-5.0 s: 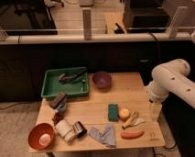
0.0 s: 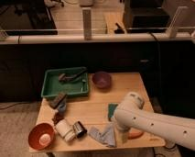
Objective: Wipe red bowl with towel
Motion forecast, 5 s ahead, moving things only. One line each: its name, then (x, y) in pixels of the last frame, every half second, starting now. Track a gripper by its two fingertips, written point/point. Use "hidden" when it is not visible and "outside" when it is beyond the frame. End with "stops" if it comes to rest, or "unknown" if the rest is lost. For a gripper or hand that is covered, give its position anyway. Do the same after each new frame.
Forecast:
light blue towel: (104, 136) (103, 137) (103, 137) (102, 138) (101, 138) (100, 139) (99, 140) (98, 140) (98, 141) (97, 142) (96, 142)
robot's right gripper: (122, 140)/(111, 117) (117, 140)/(106, 118) (115, 142)/(105, 120) (114, 144)/(104, 122) (114, 145)/(103, 124) (113, 147)/(102, 125) (113, 147)/(102, 126) (110, 142)/(104, 131) (107, 136)/(106, 134) (106, 139)/(99, 129) (105, 145)/(93, 124)

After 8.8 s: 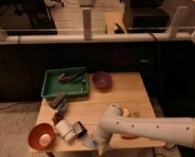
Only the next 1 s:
robot's right gripper: (100, 152)/(90, 137) (102, 155)/(90, 137) (107, 154)/(96, 134)

